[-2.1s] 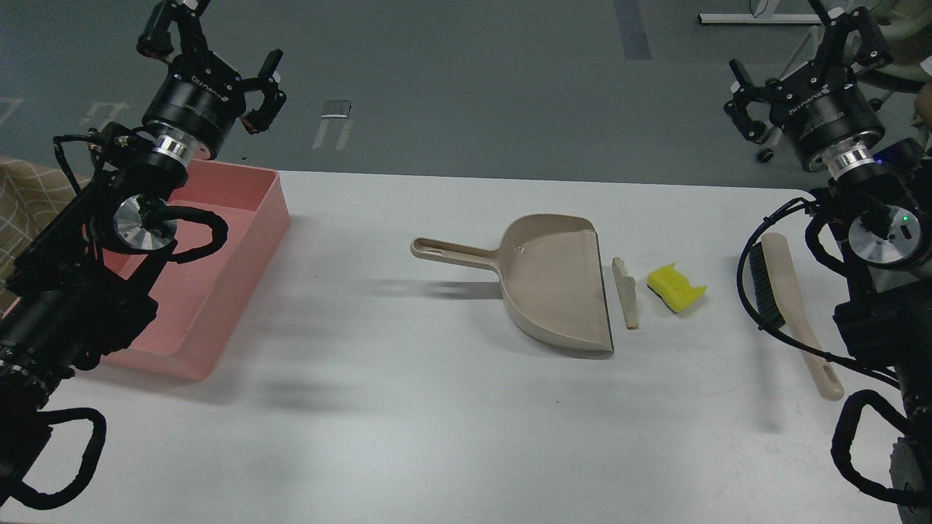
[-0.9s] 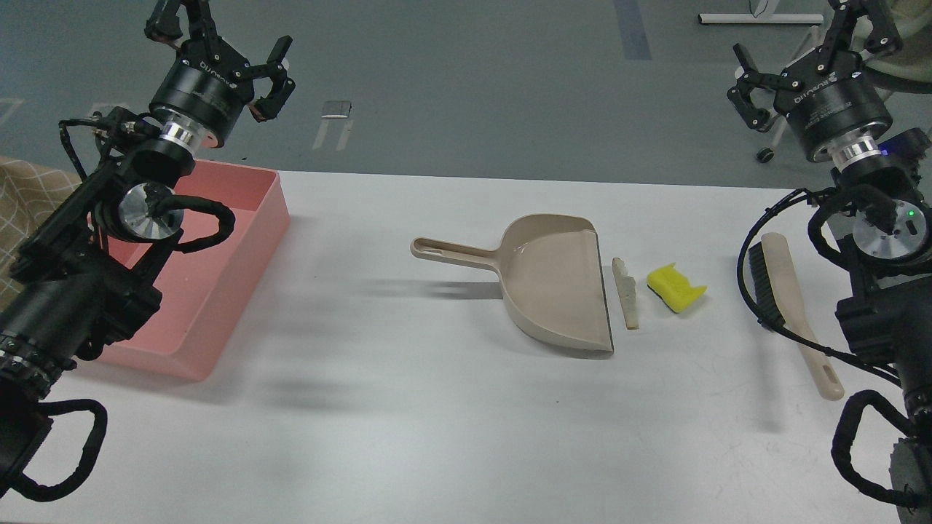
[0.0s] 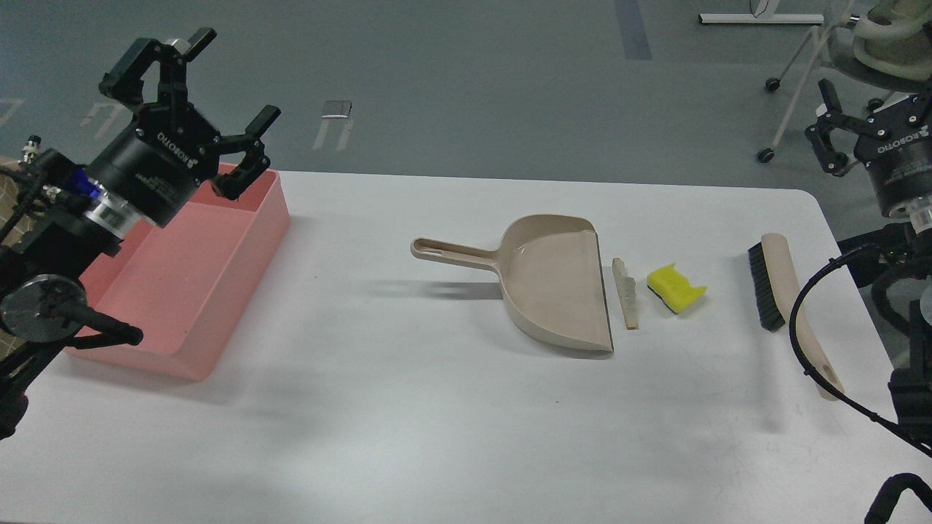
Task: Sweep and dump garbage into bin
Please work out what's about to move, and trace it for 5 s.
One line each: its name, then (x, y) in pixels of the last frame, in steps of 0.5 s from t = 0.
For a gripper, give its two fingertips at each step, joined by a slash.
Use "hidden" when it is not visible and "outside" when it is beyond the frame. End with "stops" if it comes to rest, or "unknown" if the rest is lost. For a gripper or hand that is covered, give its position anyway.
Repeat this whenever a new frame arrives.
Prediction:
beige dustpan: (536, 277) (536, 277) (536, 277) (536, 276) (536, 275) (536, 275) (536, 274) (540, 268) (546, 260) (543, 268) (541, 281)
robot's left gripper: (209, 47)/(268, 118) (317, 215)/(325, 263) (404, 234)/(400, 274) (424, 233)/(419, 264) (435, 223)/(430, 252) (437, 219)/(432, 251) (440, 220)/(436, 243) (441, 227)/(440, 235) (438, 203)/(437, 208) (447, 221)/(445, 225) (442, 232)/(441, 236)
robot's right gripper: outside/(843, 81) outside/(879, 133) outside/(883, 134) outside/(889, 143) outside/(888, 150) outside/(888, 153) outside/(887, 156) outside/(886, 158) outside outside (869, 282)/(920, 313)

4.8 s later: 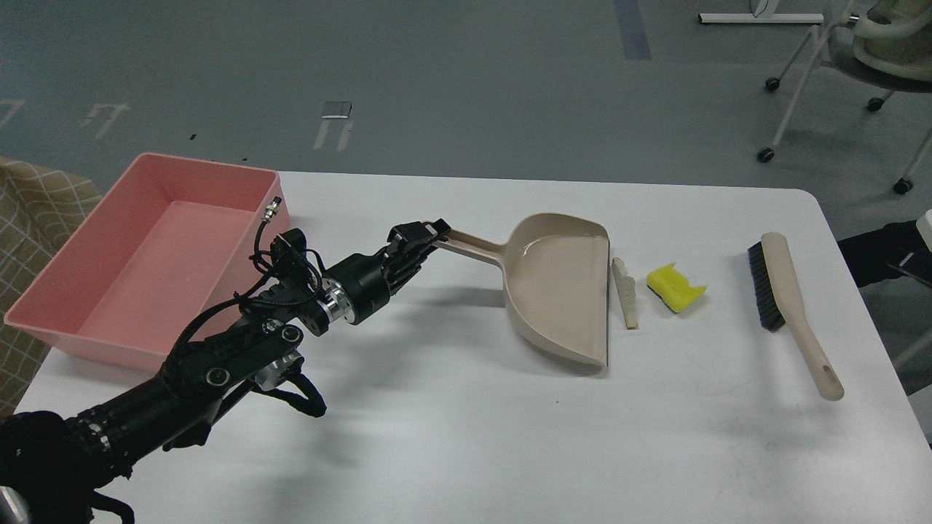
beige dustpan: (540, 281) (540, 283) (534, 284) (532, 283) (529, 284) (520, 276) (508, 225) (402, 118) (193, 70) (92, 126) (49, 157)
beige brush with black bristles: (789, 306) (790, 306) (791, 307) (787, 305) (688, 295) (593, 269) (665, 242) (738, 264) (758, 276) (758, 270) (761, 265)
yellow sponge: (676, 288) (676, 288) (676, 288) (676, 288) (637, 291) (551, 266) (530, 208) (436, 106) (253, 86) (196, 175) (208, 263)
triangular bread slice: (625, 293) (625, 293) (625, 293) (625, 293) (611, 291) (525, 274) (500, 226) (397, 125) (199, 84) (108, 149) (103, 215)
robot's left gripper: (444, 230)/(442, 234) (445, 232)/(444, 237) (439, 236)/(437, 241) (437, 234)/(435, 239) (433, 236)/(431, 241) (424, 231)/(422, 236) (399, 204)/(399, 211) (284, 97)/(287, 105) (8, 58)/(14, 68) outside outside
robot's right gripper: (896, 256)/outside (807, 320)/(844, 337) (809, 339)/(812, 340) (800, 340)/(803, 342) (714, 330)/(716, 330) (597, 301)/(599, 301) (681, 269)/(684, 271) (760, 298)/(763, 299) (770, 303)/(773, 304) (770, 297)/(773, 299) (776, 294)/(778, 297)

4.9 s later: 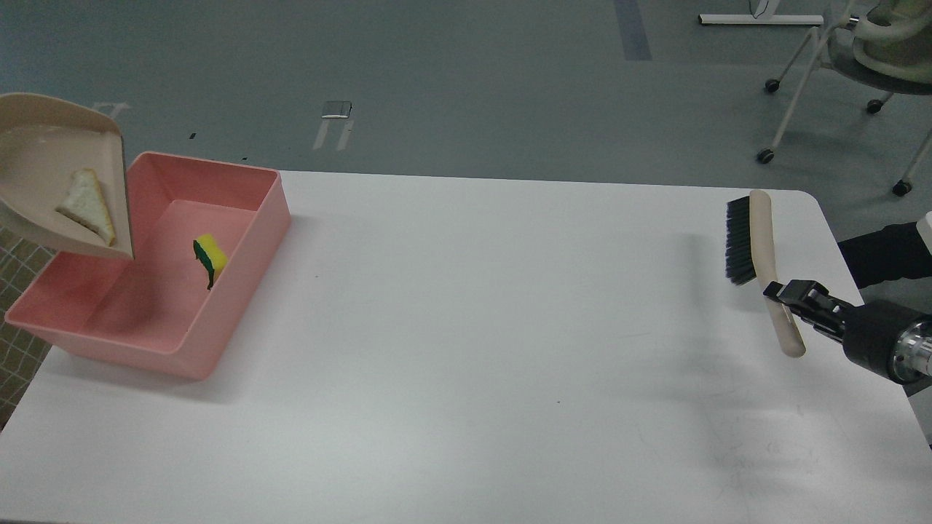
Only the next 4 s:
beige dustpan: (41, 167) (86, 108) (256, 78) (446, 149) (519, 240) (528, 281) stops
beige brush with black bristles: (762, 265) (761, 267) (793, 263) (824, 273) (801, 290) (771, 306) (767, 315) stops
yellow sponge: (210, 259) (202, 283) (199, 293) hidden hidden (198, 293) stops
triangular bread slice: (87, 205) (178, 260) (214, 282) hidden hidden (214, 282) hidden (214, 282) (214, 282)
robot's left gripper: outside outside outside (352, 110)/(352, 120) (432, 215)/(430, 225) (420, 222)/(412, 262) (389, 212)/(379, 255) (336, 169)/(334, 217) outside/(211, 61)
robot's right gripper: (770, 293)/(773, 295) (770, 294)/(772, 297) (801, 288)/(804, 291) (851, 304)/(855, 307) (800, 326)/(806, 329) (786, 336)/(792, 338) (773, 338)/(796, 346) (784, 277)/(836, 298) (896, 72)/(875, 133)

